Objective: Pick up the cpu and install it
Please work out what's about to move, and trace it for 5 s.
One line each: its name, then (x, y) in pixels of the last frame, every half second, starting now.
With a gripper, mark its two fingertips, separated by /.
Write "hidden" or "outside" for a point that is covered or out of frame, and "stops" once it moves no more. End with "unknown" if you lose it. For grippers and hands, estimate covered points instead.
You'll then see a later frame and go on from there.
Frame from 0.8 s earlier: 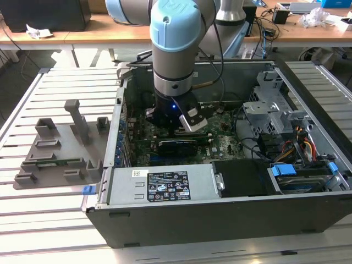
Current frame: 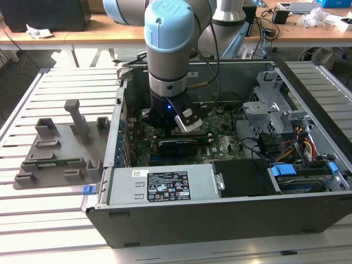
gripper: (169, 137)/(168, 137) (168, 137)/(168, 137) (168, 137)/(168, 137) (168, 135)/(168, 135) (168, 135)/(167, 135) (169, 134)/(168, 134) (173, 131)/(173, 131) (179, 129)/(179, 129) (183, 124)/(183, 124) (184, 119)/(184, 119) (187, 118)/(186, 118)

